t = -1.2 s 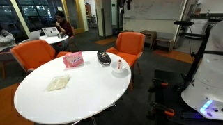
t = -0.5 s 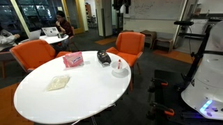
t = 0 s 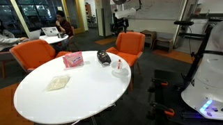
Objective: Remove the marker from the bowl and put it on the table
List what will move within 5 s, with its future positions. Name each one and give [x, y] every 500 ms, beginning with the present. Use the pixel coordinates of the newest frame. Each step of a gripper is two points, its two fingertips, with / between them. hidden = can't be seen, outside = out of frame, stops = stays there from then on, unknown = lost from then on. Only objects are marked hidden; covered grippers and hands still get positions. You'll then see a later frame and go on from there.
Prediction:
red and white marker: [119, 65] [119, 65] [119, 65] [119, 65] [119, 65] [119, 65] [119, 65] [118, 65] [116, 62] [114, 58] [111, 59]
gripper: [125, 33]/[116, 36] [125, 41]/[115, 44] [124, 49]/[114, 51] [124, 56]/[114, 57] [124, 59]/[116, 60] [125, 62]/[118, 63] [123, 63]/[117, 64] [121, 65]/[116, 66] [119, 65]/[117, 66] [116, 59]/[114, 59] [110, 58]/[108, 59]

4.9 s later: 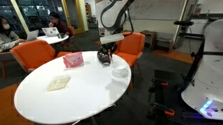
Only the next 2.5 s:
red and white marker: [110, 57] [111, 70] [110, 80] [108, 84] stops
gripper: [111, 57]/[109, 58] [111, 70]/[109, 71] [109, 80]/[107, 82] [107, 79]/[103, 83] [106, 61]/[98, 67] [111, 44]/[103, 50]

